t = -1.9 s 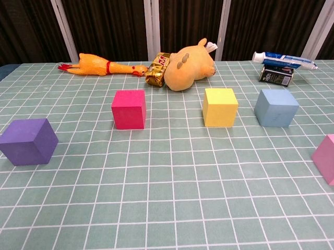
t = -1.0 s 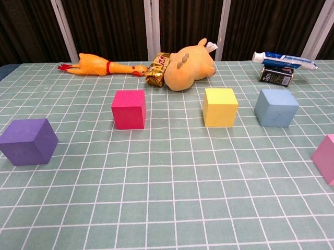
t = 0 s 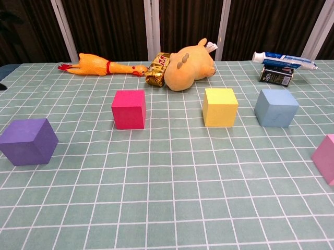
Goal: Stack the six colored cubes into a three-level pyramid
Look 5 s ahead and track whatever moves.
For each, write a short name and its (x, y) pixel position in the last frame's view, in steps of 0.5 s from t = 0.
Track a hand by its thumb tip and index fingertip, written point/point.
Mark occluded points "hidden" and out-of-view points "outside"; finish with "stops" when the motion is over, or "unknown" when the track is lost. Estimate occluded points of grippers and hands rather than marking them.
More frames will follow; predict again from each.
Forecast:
red cube: (129, 109) (129, 109) (129, 109) (129, 109) (129, 109) (129, 110) (157, 102) (171, 105) (183, 107) (188, 108) (190, 108)
left robot hand: (6, 88)/(18, 43) (74, 88)/(81, 56) (113, 96)/(115, 71) (124, 107)/(126, 84) (127, 113)/(129, 91) (129, 115)/(129, 93) (157, 106)/(154, 84) (172, 109)/(168, 87) (184, 111)/(180, 89) (190, 112)/(185, 91) (191, 112)/(187, 91)

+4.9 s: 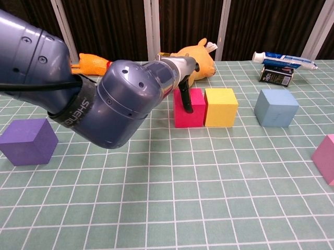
left robot hand: (191, 112)/(186, 91) (193, 112)/(188, 91) (195, 112)/(190, 91) (195, 113)/(190, 91) (197, 114)/(192, 92) (198, 116)/(193, 92) (197, 118)/(192, 91) (189, 116)/(185, 86) (170, 103)/(169, 66) (121, 82)/(125, 30) outside

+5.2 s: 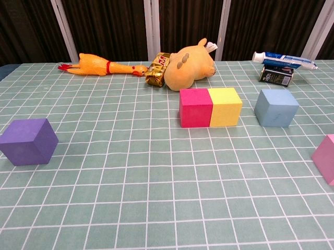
light blue cube: (276, 108) (276, 108) (276, 108) (276, 108) (276, 108) (268, 102) (260, 99) (255, 100) (254, 103) (250, 105) (249, 105)
right robot hand: outside (326, 106)/(297, 53) (285, 109)/(257, 70) (285, 114)/(265, 81) (283, 115)/(272, 91) (274, 107)/(265, 84) (266, 103)/(257, 81) (261, 106)/(250, 83) (259, 109)/(248, 86) (256, 110)/(245, 87) (254, 110)/(244, 88)

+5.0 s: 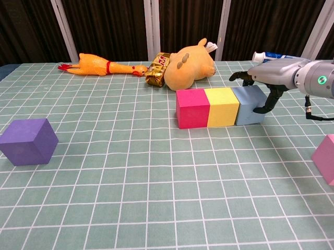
right robot hand: (254, 110)/(244, 88) (254, 109)/(244, 87) (252, 110)/(242, 88) (251, 111)/(241, 89) (253, 110)/(231, 80) (268, 109)/(252, 81) (281, 111)/(269, 87) (288, 117)/(277, 94) (290, 119)/(278, 96) (292, 122)/(280, 99) (289, 127)/(276, 104)

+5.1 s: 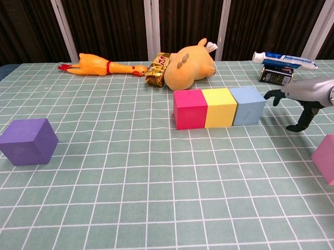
red cube: (190, 109) (190, 109) (187, 109) (183, 109) stops
yellow cube: (219, 108) (218, 108) (216, 108) (212, 109) stops
light blue cube: (246, 106) (244, 106) (243, 106) (240, 108) (237, 109) stops
right robot hand: (287, 128)/(275, 105) (281, 130)/(268, 107) (280, 131)/(267, 108) (278, 133)/(264, 110) (276, 134)/(262, 110) (278, 133)/(261, 103) (291, 110)/(268, 76) (325, 94)/(299, 52) (333, 122)/(329, 72) (333, 156)/(321, 116) (333, 164)/(321, 127)

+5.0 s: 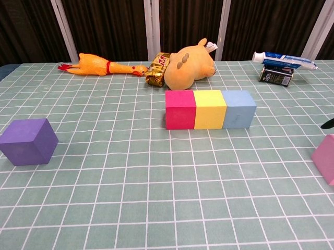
pink cube: (333, 159) (333, 160) (333, 161) (327, 150) (301, 92) (253, 66) (229, 74) (227, 78) (219, 80) (223, 79) (228, 82)
right robot hand: (333, 164)/(321, 127) (333, 167)/(331, 133) (333, 167)/(332, 137) (329, 155)/(324, 126) (304, 99)/(291, 67) (253, 71)/(244, 36) (226, 77)/(221, 48) (221, 79)/(221, 54) (214, 82)/(213, 58) (219, 81)/(217, 58) (224, 84)/(221, 60)

